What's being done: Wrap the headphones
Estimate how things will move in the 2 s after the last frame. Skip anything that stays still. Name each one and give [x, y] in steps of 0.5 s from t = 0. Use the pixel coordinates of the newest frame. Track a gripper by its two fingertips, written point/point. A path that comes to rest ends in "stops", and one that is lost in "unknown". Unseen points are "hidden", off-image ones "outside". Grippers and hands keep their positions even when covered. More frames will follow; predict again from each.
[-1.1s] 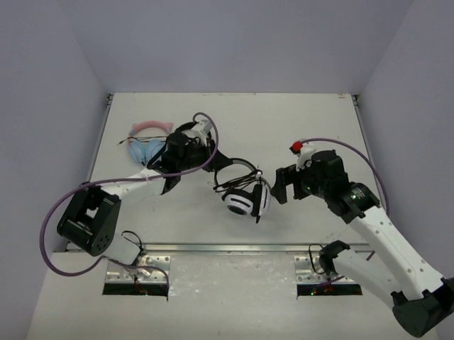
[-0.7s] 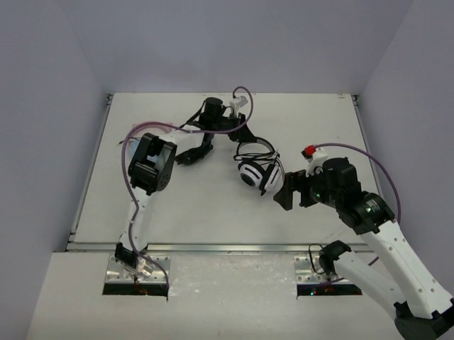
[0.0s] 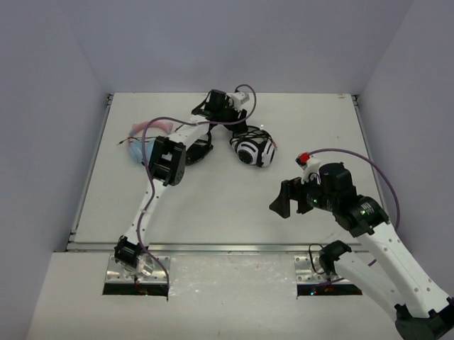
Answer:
robot's left gripper: [241, 126]/[247, 131] [236, 112]/[248, 123] [200, 88]/[225, 90] [140, 160]/[167, 150] [120, 172]/[148, 162]
robot's right gripper: [270, 206]/[290, 197] [266, 205]/[286, 196] [289, 186]/[315, 180] [317, 188]/[348, 184] [313, 194]/[344, 189]

